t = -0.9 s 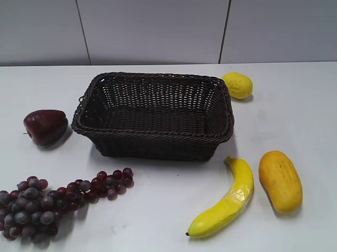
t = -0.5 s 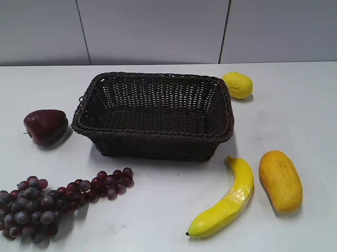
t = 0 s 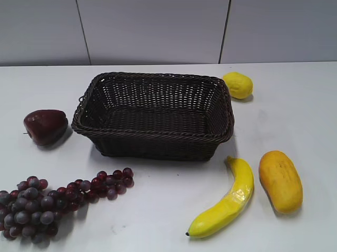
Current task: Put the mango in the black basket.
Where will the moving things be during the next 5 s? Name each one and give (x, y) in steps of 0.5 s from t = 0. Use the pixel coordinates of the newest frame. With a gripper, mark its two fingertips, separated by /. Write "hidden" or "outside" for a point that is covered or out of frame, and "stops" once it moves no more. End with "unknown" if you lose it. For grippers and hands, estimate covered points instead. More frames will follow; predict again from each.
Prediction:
orange-yellow mango: (281, 182) (281, 182) (281, 182) (281, 182) (281, 182) (278, 182) (286, 165) (254, 70) (193, 66) (176, 101) (171, 118)
robot's right gripper: outside outside outside (298, 187)/(335, 184) (268, 179)/(304, 175) (264, 200)/(298, 197) (278, 200)/(310, 197) (241, 82)/(273, 87) (172, 85)/(198, 88) (168, 119)/(191, 119) (166, 118)/(194, 117)

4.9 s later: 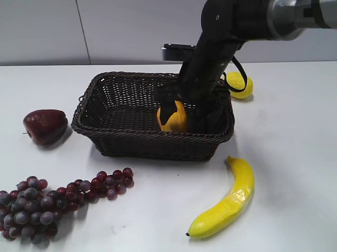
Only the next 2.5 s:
robot's right gripper: (165, 121)/(193, 120) (192, 85)/(221, 77) (313, 62)/outside outside outside outside

